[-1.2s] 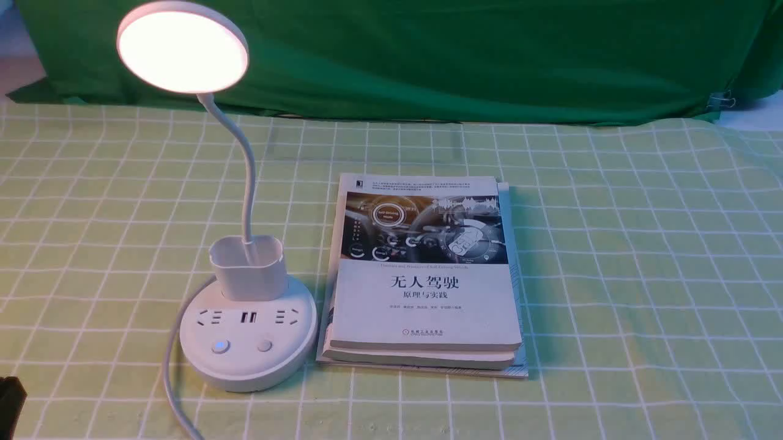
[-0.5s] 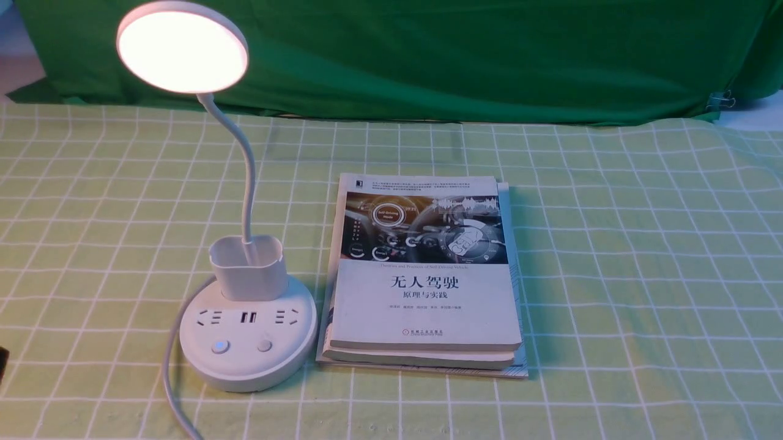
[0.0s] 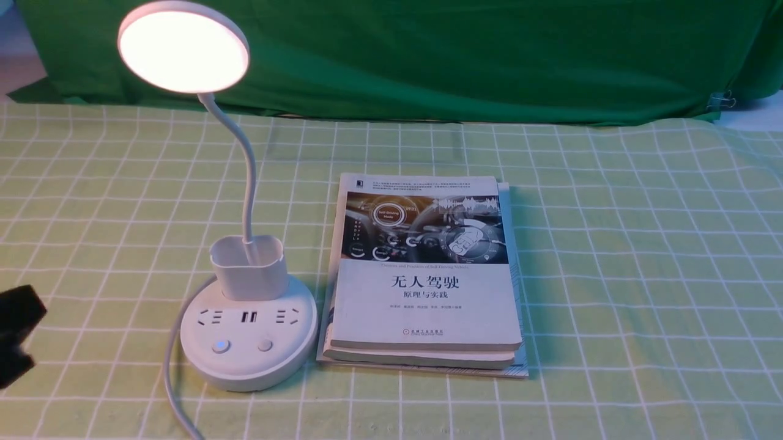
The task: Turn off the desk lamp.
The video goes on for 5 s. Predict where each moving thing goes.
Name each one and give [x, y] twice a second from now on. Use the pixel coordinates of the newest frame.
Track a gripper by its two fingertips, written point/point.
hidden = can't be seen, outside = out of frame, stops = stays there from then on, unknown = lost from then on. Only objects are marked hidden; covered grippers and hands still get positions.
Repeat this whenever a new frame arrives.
robot's left gripper: [20, 302]/[20, 302] [198, 347]/[198, 347] [261, 339]/[261, 339] [268, 348]/[268, 349] [262, 324]/[263, 324] [268, 346]/[269, 346] [263, 326]/[263, 326] [267, 345]/[267, 345] [237, 312]/[237, 312] [133, 299]/[133, 299] [127, 335]/[128, 335]

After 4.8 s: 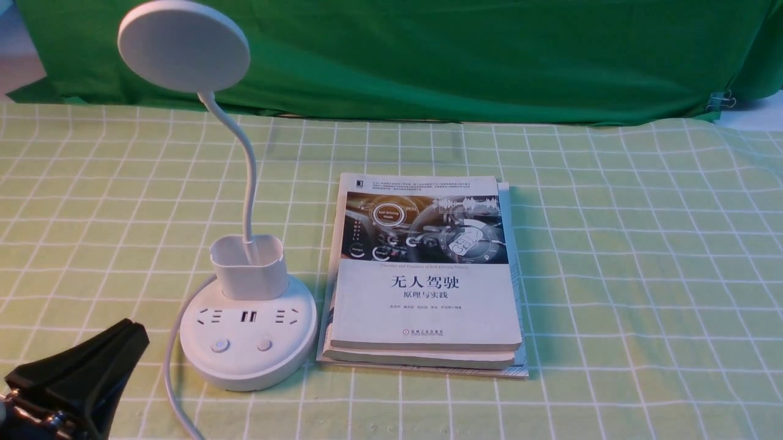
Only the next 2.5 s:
robot's left gripper: [130, 334]/[130, 334] [89, 307]/[90, 307] outside outside outside outside

